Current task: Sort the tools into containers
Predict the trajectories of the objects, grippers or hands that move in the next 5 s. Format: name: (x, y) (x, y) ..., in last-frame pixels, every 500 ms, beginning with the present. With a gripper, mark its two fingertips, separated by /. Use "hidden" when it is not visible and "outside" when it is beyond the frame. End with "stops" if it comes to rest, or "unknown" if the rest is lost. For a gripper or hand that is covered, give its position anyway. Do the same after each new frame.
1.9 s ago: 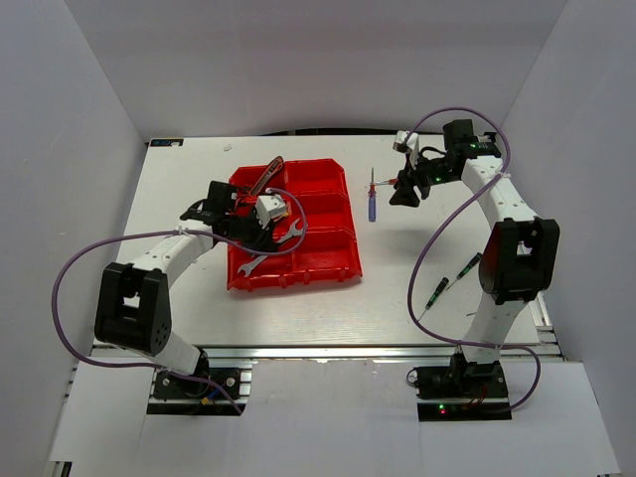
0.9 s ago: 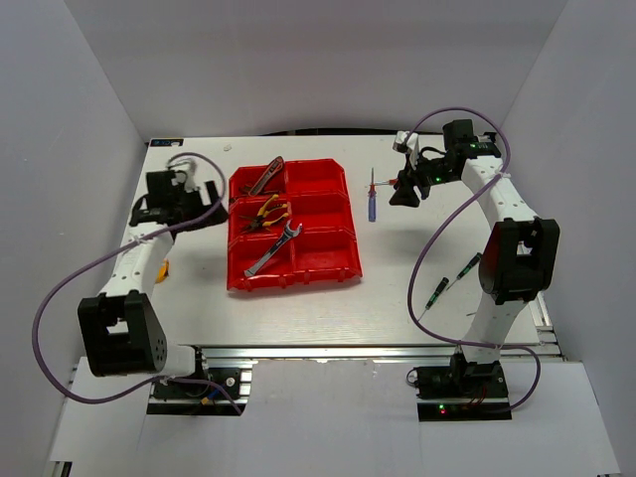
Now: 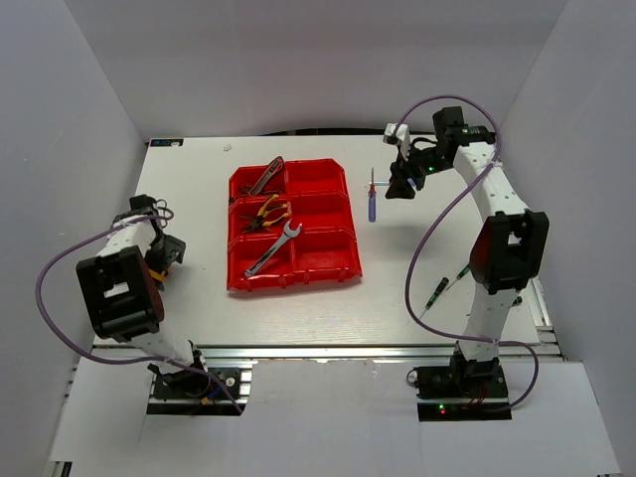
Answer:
yellow tape measure: (158, 270) (158, 270) (158, 270) (159, 267) (169, 263) (217, 218) (277, 173) (304, 168) (311, 175) (326, 184) (326, 184)
robot's left gripper: (160, 289)/(177, 264) (152, 286)/(167, 261) (150, 282)/(164, 257) (152, 278)/(163, 257) (157, 277)/(170, 257) (207, 224)/(224, 208) (293, 164)/(311, 155) (298, 170)/(316, 162) (297, 171)/(320, 163) (295, 155)/(318, 147) (237, 164)/(264, 154)
robot's right gripper: (386, 196)/(391, 181) (387, 197)/(392, 182) (387, 197)/(392, 183) (387, 198)/(391, 183) (386, 197)/(391, 183) (385, 195)/(389, 181) (388, 190)/(394, 176) (394, 193)/(400, 179) (394, 195)/(401, 181) (394, 197)/(402, 185) (362, 201)/(378, 194)

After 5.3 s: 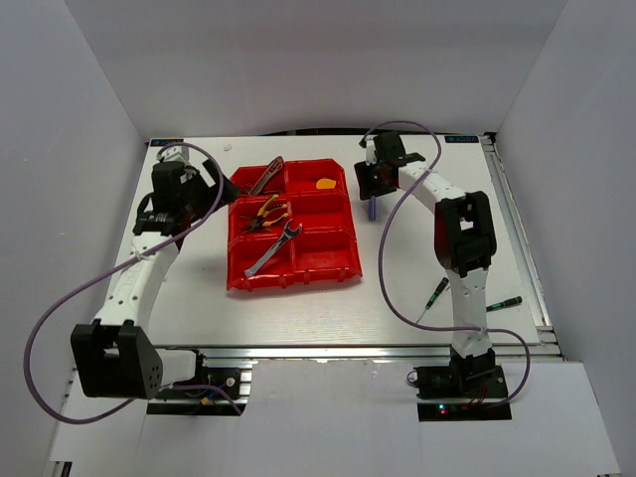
blue-handled screwdriver: (372, 197) (370, 197) (370, 187) (345, 187) (317, 201) (314, 209) stops
blue-handled screwdriver: hidden hidden hidden hidden hidden hidden (396, 183) (399, 185) (402, 188) (402, 195) (365, 196)
robot's right gripper: (362, 198)/(377, 194) (366, 204)/(376, 201) (373, 205)/(379, 204) (348, 191)/(351, 187) (323, 208)/(324, 202) (320, 212)/(323, 198) (376, 182)/(381, 165) (391, 195)/(398, 178) (401, 194)/(407, 181) (403, 197)/(405, 192) (372, 195)/(373, 190)

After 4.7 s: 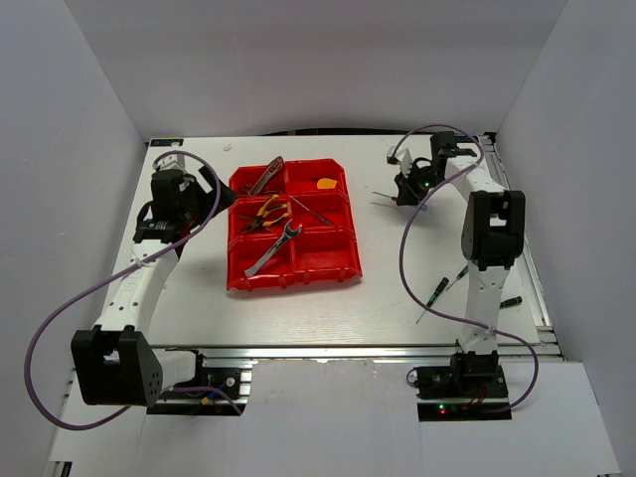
blue-handled screwdriver: (400, 200) (339, 194) (319, 196) (317, 209) stops
black-green precision screwdriver: (433, 298) (433, 298) (433, 298) (433, 298) (433, 298) (433, 298) (433, 298) (432, 297) (428, 292) (412, 270) (374, 226)
robot's left gripper: (209, 209)/(234, 193) (210, 211)/(235, 195) (203, 216)/(229, 200) (204, 218)/(229, 202) (207, 213)/(232, 199) (211, 217)/(236, 204) stops
robot's right gripper: (397, 203)/(399, 198) (333, 197)/(334, 192) (313, 199)/(315, 195) (316, 210)/(323, 194) (399, 253)/(393, 230) (430, 298)/(417, 280) (437, 310)/(425, 296) (432, 306)/(426, 298) (426, 300)/(423, 296) (406, 266)/(405, 264) (358, 226)/(358, 223)

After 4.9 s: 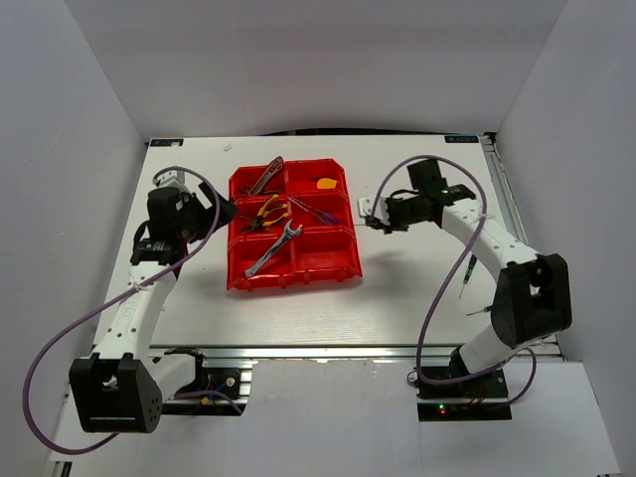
black-green precision screwdriver: (382, 226) (334, 230) (327, 259) stops
black-green precision screwdriver: (468, 274) hidden (468, 274) (468, 274) (468, 274) (467, 274) (464, 273) (457, 268) (404, 243) (349, 236) (328, 244)
robot's left gripper: (211, 221)/(235, 207) (210, 219)/(234, 205) (209, 220)/(234, 206) (208, 234)/(233, 221) (213, 241)/(236, 228) (220, 244)/(241, 229) (222, 245)/(242, 229) (217, 248)/(238, 232) (215, 248)/(236, 233) stops
robot's right gripper: (370, 226)/(370, 223) (315, 228)/(316, 226) (315, 241)/(318, 229) (364, 212)/(382, 189) (445, 238)/(477, 238) (463, 264)/(491, 270) (458, 263)/(478, 269) (458, 262)/(461, 262) (397, 237)/(399, 236) (335, 237)/(335, 233) (320, 247)/(319, 243)

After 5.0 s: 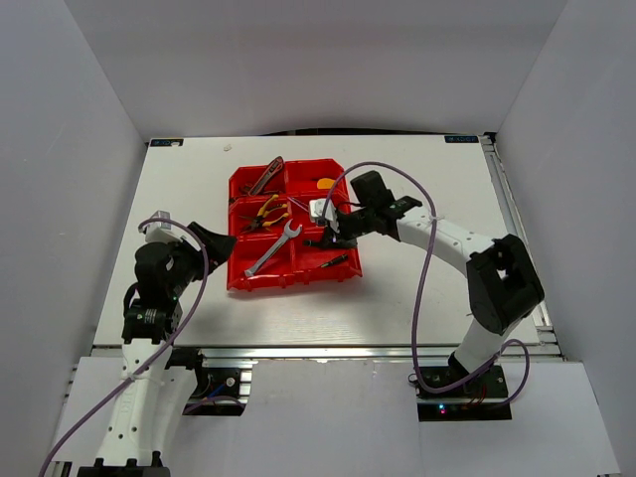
black-green precision screwdriver: (327, 244) (321, 258) stops
black-green precision screwdriver: (496, 307) (496, 307) (496, 307) hidden hidden (483, 299) (440, 269) (360, 231) (333, 236) (324, 246) (325, 246)
robot's right gripper: (320, 247)/(319, 243) (320, 254)/(319, 240) (378, 248)/(377, 227) (472, 310)/(461, 287) (502, 320)/(492, 300) (501, 303)/(498, 295) (463, 284)/(461, 280) (359, 236)/(359, 232) (332, 236)/(333, 233) (329, 246)/(335, 229) (347, 224)/(358, 197)

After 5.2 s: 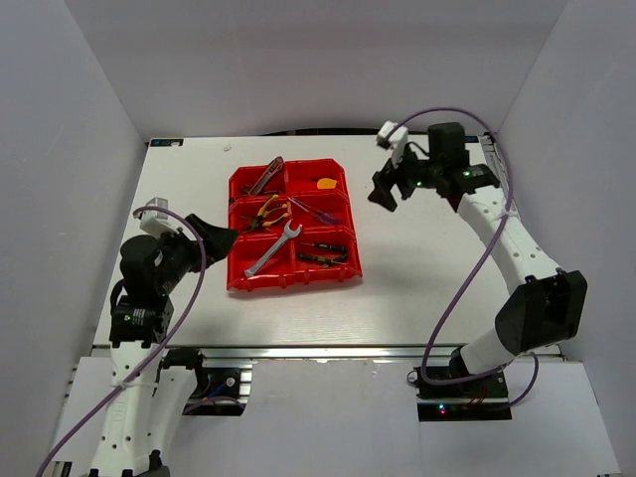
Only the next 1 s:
robot's right gripper: (367, 198)/(383, 173) (381, 195)/(404, 176) (392, 202)/(419, 185)

